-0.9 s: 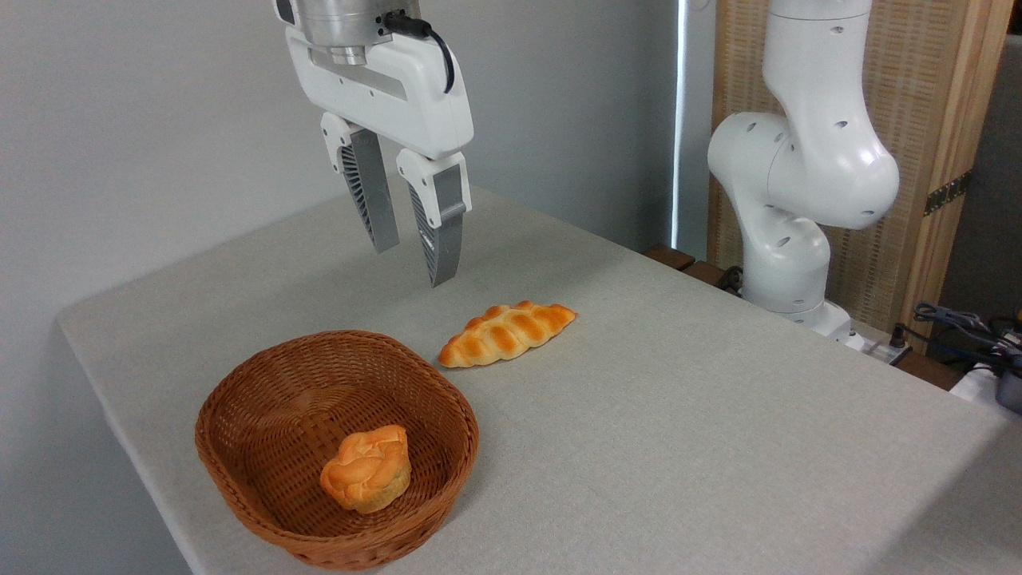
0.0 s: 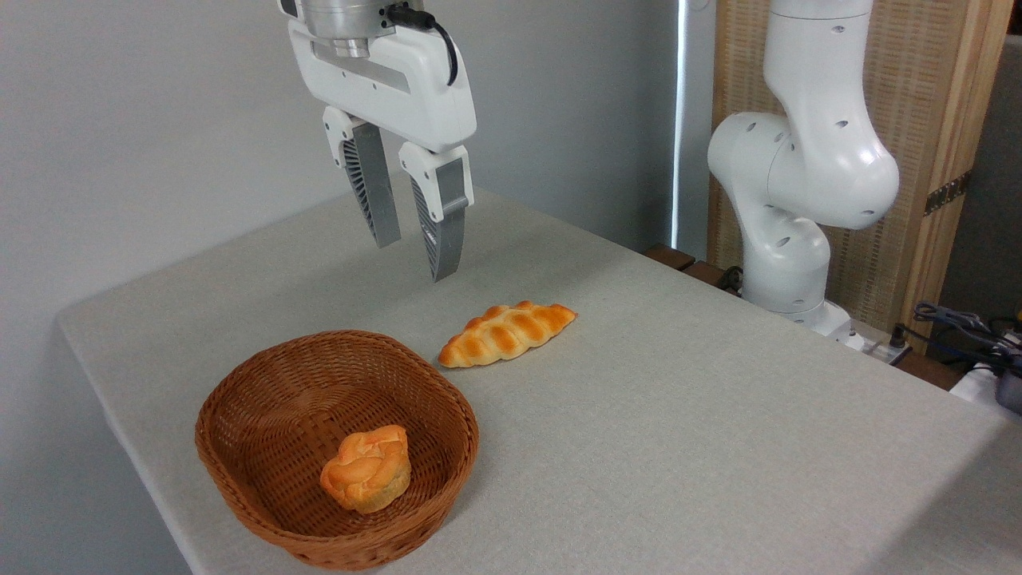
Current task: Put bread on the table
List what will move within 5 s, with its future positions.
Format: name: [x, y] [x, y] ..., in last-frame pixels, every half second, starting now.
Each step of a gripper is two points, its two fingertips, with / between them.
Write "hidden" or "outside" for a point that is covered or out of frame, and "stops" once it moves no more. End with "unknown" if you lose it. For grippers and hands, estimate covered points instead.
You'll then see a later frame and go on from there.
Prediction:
round golden bread roll: [367, 468] [367, 468] [367, 468] [367, 468] [367, 468] [367, 469] [367, 470] [364, 466] [359, 462] [363, 440] [404, 364]
robot gripper: [390, 244]/[444, 278] [358, 300]/[408, 339] [356, 368]/[405, 411] [348, 397]/[398, 442] [349, 408]/[398, 453] [353, 420]/[400, 464] [356, 429]/[403, 474] [353, 431]/[397, 475] [355, 433]/[386, 466] [360, 414]/[383, 436] [402, 334]/[423, 356]

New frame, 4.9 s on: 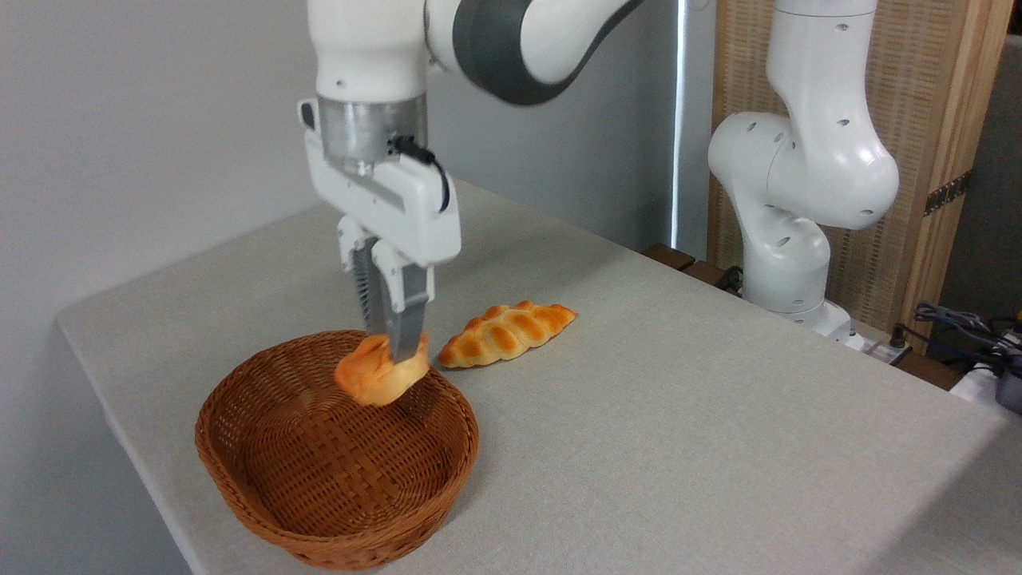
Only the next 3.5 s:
round golden bread roll: [383, 367] [486, 350] [538, 356] [549, 363] [557, 372] [567, 383] stops
robot gripper: [382, 337]/[402, 359] [483, 322]/[505, 342] [534, 331]/[555, 350] [546, 340]/[568, 361] [497, 312]/[529, 340] [433, 274]/[477, 311] [389, 248]/[441, 282] [378, 245]/[429, 278]

